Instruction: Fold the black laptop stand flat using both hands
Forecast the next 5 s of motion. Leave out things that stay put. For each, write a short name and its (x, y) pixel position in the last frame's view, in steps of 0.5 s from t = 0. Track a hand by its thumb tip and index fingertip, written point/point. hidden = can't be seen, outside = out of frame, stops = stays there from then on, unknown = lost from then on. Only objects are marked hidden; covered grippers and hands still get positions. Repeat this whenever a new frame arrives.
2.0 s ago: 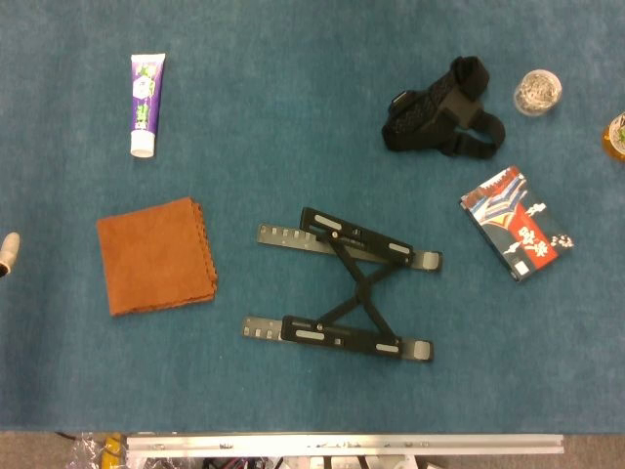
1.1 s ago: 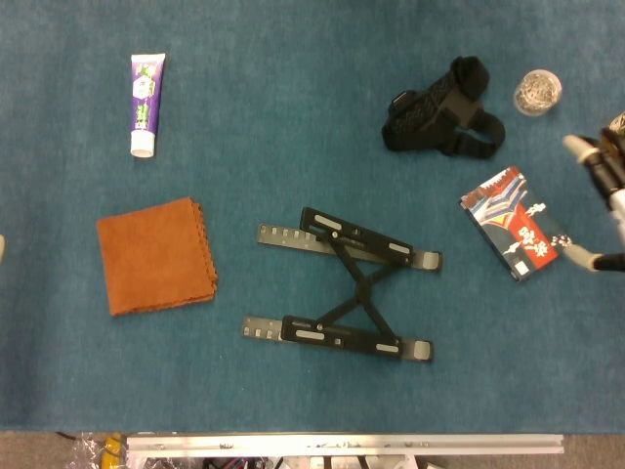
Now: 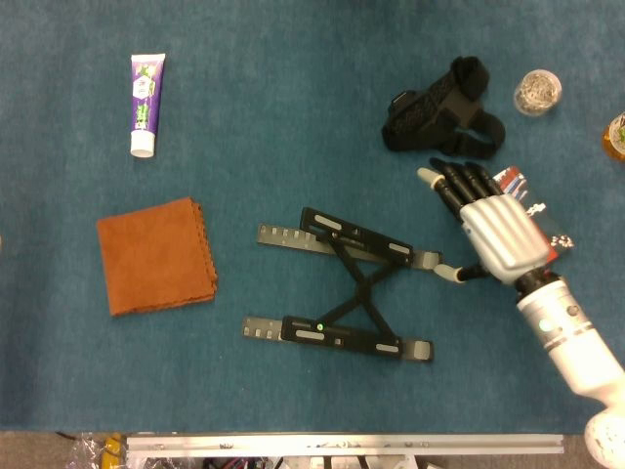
black folding laptop stand: (344, 287) (344, 287) (335, 280) (336, 264) (336, 261) (336, 261) (336, 261) (333, 247) (328, 213) (328, 204) (328, 203)
right robot hand: (437, 269)/(421, 172) (408, 274)/(386, 182) (384, 267)/(359, 175) (381, 231)/(359, 137) (391, 268)/(365, 171) (397, 311)/(366, 221) (384, 324)/(347, 242) (383, 296)/(350, 215) (390, 243)/(364, 158) (397, 235)/(374, 147) (369, 258)/(346, 161)

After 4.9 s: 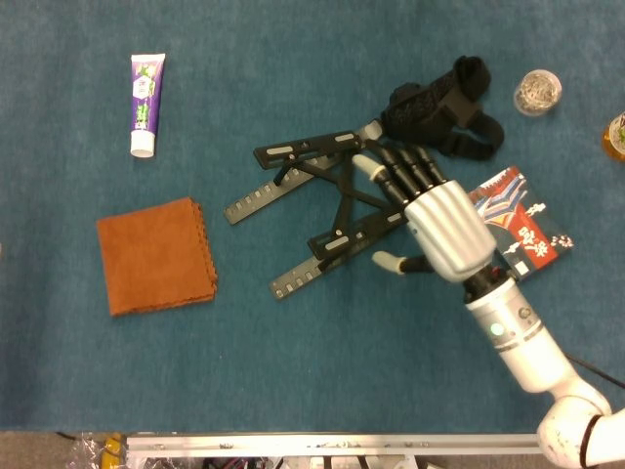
black folding laptop stand: (328, 203) (328, 203) (334, 197) (347, 188) (359, 183) stops
right robot hand: (376, 257)/(355, 159) (341, 260)/(310, 167) (349, 225)/(323, 144) (406, 195)/(396, 115) (446, 182)/(448, 99) (426, 199)/(421, 115) (384, 238)/(364, 153) (364, 266)/(333, 189) (372, 273)/(343, 200) (371, 268)/(345, 194) (325, 253)/(297, 174)

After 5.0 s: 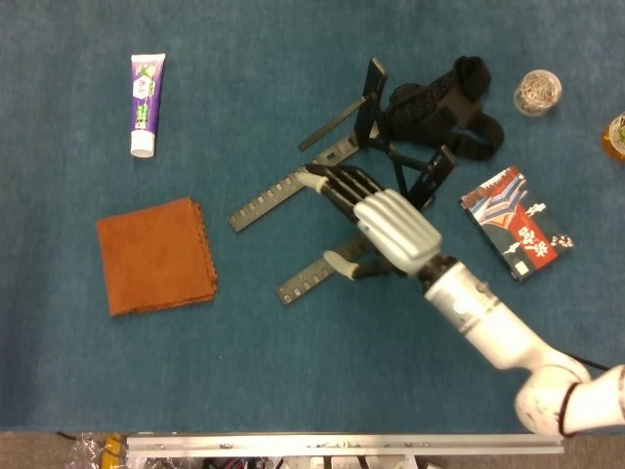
black folding laptop stand: (357, 186) (357, 186) (358, 186) (359, 185) (359, 185) (358, 186) (358, 186) (356, 188) (336, 204) (327, 214) (327, 214)
right robot hand: (327, 255)/(299, 176) (299, 224)/(275, 145) (296, 202)/(277, 124) (314, 193)/(301, 117) (322, 210)/(301, 128) (353, 223)/(329, 131) (409, 227)/(393, 123) (400, 257)/(383, 148) (350, 311)/(317, 202) (356, 314)/(319, 208) (400, 288)/(363, 193)

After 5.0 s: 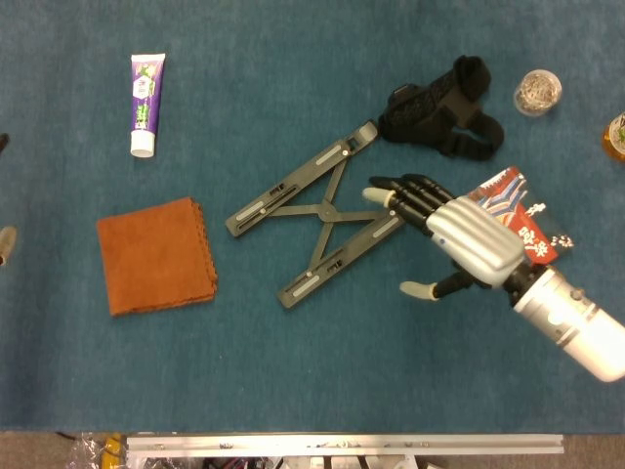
black folding laptop stand: (327, 214) (327, 214) (327, 214) (327, 214) (327, 214) (327, 214) (321, 209) (315, 200) stops
left robot hand: (11, 231)/(6, 137) (71, 234)/(85, 150) (130, 238)/(160, 167) (152, 229)/(181, 160) (118, 206)/(141, 126) (97, 207)/(116, 121) (81, 207)/(99, 117) (75, 208)/(92, 118) (73, 210)/(92, 120) (67, 212)/(84, 121) (67, 213)/(84, 122)
right robot hand: (403, 286)/(366, 192) (442, 281)/(396, 200) (439, 284)/(388, 211) (426, 281)/(375, 210) (374, 293)/(318, 230) (337, 292)/(279, 234) (299, 283)/(242, 225) (289, 275)/(236, 208) (316, 221)/(275, 143) (328, 193)/(295, 116) (335, 192)/(303, 116)

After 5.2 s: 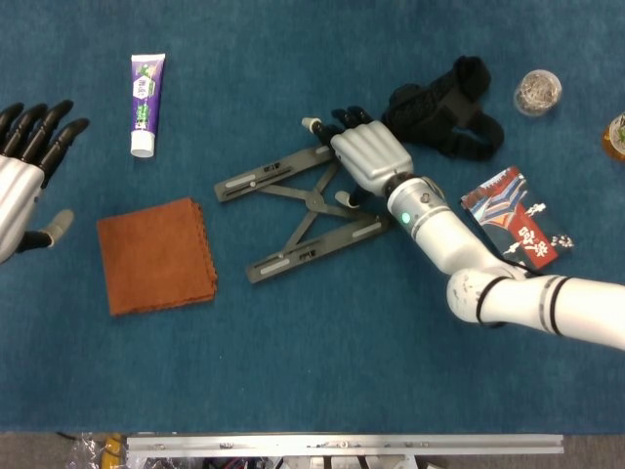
black folding laptop stand: (316, 201) (320, 239) (322, 251) (322, 251) (324, 247) (331, 237) (338, 231) stops
left robot hand: (69, 213)/(87, 122) (74, 217)/(94, 126) (70, 219)/(91, 129) (61, 221)/(80, 130) (56, 222)/(75, 129) (57, 224)/(75, 132) (71, 235)/(93, 146) (101, 256)/(134, 173) (164, 273)/(201, 197) (204, 278)/(237, 204) (230, 281)/(264, 209)
right robot hand: (339, 195)/(305, 121) (357, 233)/(321, 159) (339, 242)/(300, 167) (293, 231)/(253, 158) (280, 222)/(241, 153) (297, 200)/(258, 131) (328, 189)/(291, 113) (353, 203)/(324, 116) (399, 226)/(374, 141) (398, 232)/(369, 152) (394, 234)/(364, 156)

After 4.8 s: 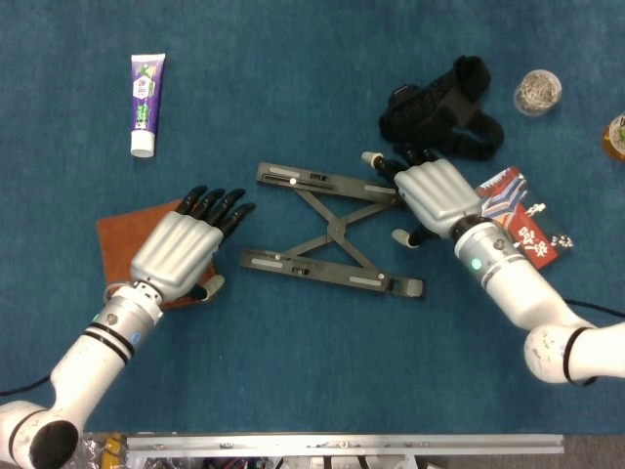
black folding laptop stand: (338, 231) (338, 231) (338, 231) (338, 231) (337, 233) (335, 234) (332, 235) (329, 240) (329, 248) (329, 254) (330, 256)
left robot hand: (221, 279)/(254, 206) (245, 285)/(278, 213) (260, 284)/(292, 214) (266, 282)/(298, 212) (269, 280)/(301, 210) (271, 277)/(302, 207) (275, 273)/(305, 202) (278, 268)/(308, 197) (279, 264)/(309, 193) (268, 255)/(297, 185) (215, 225)/(236, 149)
right robot hand: (395, 234)/(365, 155) (392, 235)/(362, 158) (386, 237)/(356, 160) (384, 238)/(353, 162) (384, 240)/(353, 165) (383, 243)/(351, 168) (378, 250)/(345, 175) (369, 265)/(334, 190) (362, 282)/(324, 208) (369, 276)/(332, 199) (419, 232)/(392, 146)

